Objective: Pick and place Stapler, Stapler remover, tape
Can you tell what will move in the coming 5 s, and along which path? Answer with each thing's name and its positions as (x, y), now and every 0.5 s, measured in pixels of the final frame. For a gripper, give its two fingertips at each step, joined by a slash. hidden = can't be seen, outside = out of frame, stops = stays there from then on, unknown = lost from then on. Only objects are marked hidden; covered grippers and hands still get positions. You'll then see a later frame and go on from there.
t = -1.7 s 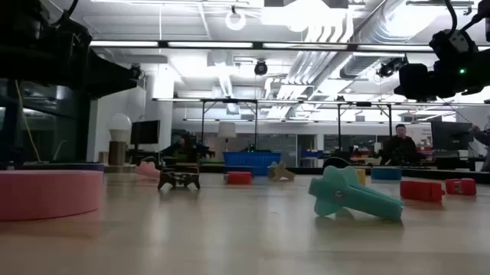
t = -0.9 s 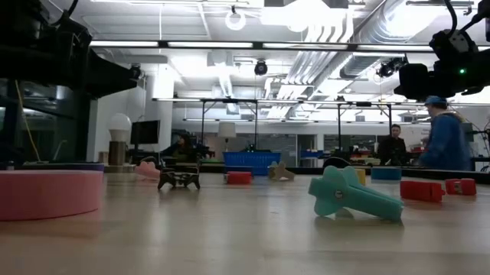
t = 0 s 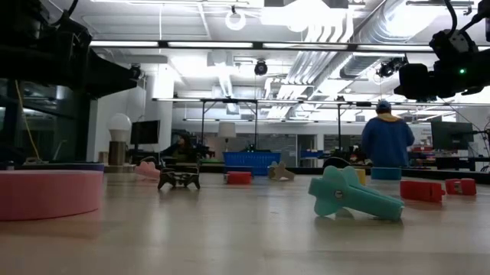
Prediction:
robot's right gripper: (395, 92)/(409, 91) (395, 92)/(409, 91) (395, 92)/(409, 91) (395, 92)/(409, 91) (395, 94)/(408, 89) (375, 79)/(381, 86) (375, 79)/(382, 88) (371, 80)/(377, 85) (369, 100)/(380, 100) (386, 137)/(397, 134) (392, 163)/(403, 161)

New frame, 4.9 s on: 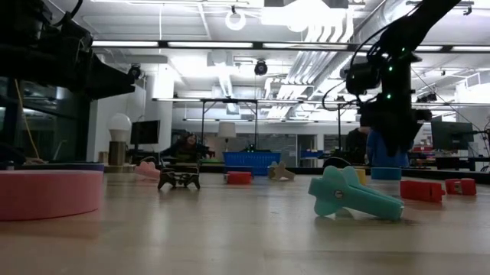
light blue tape roll: (386, 173) (386, 173) (386, 173) (386, 173) (379, 169) (371, 164) (322, 134) (284, 128) hidden hidden hidden
robot's right gripper: (394, 158)/(405, 155) (394, 171)/(405, 168) (392, 172)/(405, 169) (395, 174)/(410, 171) (400, 173)/(402, 173) (385, 170)/(386, 169) (322, 127)/(323, 127) (283, 127)/(284, 127) (272, 146)/(272, 146) (269, 152)/(270, 152) (269, 152)/(271, 152)

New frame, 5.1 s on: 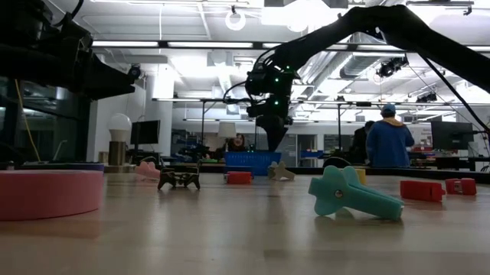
yellow tape roll: (348, 177) (348, 177) (348, 177) (348, 177) (348, 177) (348, 177) (345, 174) (326, 157) (294, 138) (257, 126) (241, 146)
robot's right gripper: (274, 152)/(275, 151) (287, 130)/(289, 129) (319, 142)/(323, 141) (350, 154)/(353, 153) (351, 165)/(355, 165) (345, 164)/(350, 165) (354, 177)/(358, 177) (345, 170)/(345, 170) (285, 125)/(286, 125) (255, 125)/(256, 125) (242, 149)/(243, 149)

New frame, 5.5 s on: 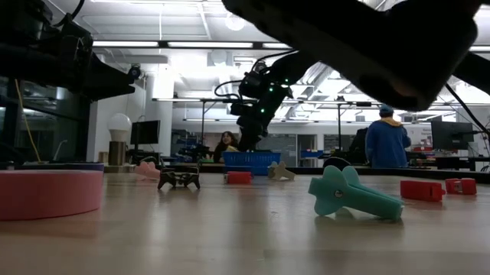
dark blue tape roll: (239, 173) (239, 173) (239, 173) (239, 173) (239, 173) (239, 173) (239, 173) (242, 173) (248, 168) (254, 145) (260, 137)
robot's right gripper: (238, 154)/(238, 154) (245, 163)/(246, 163) (246, 163)/(249, 162) (255, 137)/(257, 137) (253, 134)/(251, 135) (249, 162)/(244, 161) (248, 178)/(243, 175) (247, 178)/(244, 176) (250, 171)/(249, 170) (258, 145)/(257, 145) (268, 142)/(268, 142)

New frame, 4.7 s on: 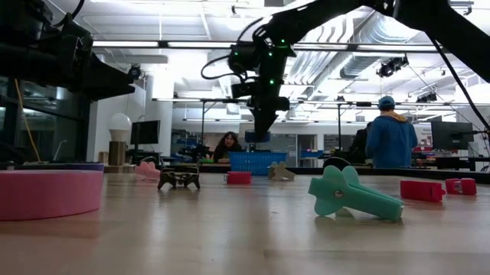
robot's right gripper: (260, 141)/(260, 140) (262, 140)/(262, 140) (263, 153)/(263, 153) (265, 158)/(265, 158) (266, 158)/(266, 158) (267, 159)/(267, 158) (267, 159)/(267, 158) (268, 159)/(268, 158) (270, 160)/(270, 158) (274, 160)/(274, 159) (272, 149)/(272, 148)

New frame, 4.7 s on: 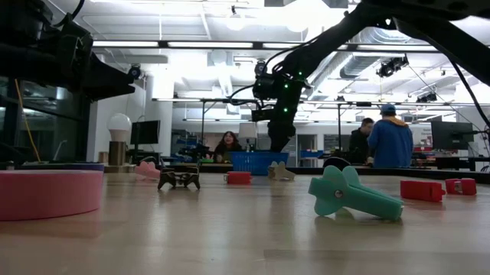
robot's left gripper: (133, 93)/(132, 85) (133, 93)/(132, 85) (133, 93)/(132, 85) (133, 93)/(133, 85) (132, 100)/(134, 91) (123, 118)/(132, 112) (111, 139)/(121, 134) (94, 153)/(106, 149) (83, 155)/(96, 156) (70, 175)/(76, 179) (73, 177)/(73, 177)
robot's right gripper: (273, 160)/(273, 159) (270, 140)/(271, 138) (282, 132)/(283, 131) (292, 117)/(294, 116) (302, 107)/(304, 107) (305, 110)/(307, 110) stops

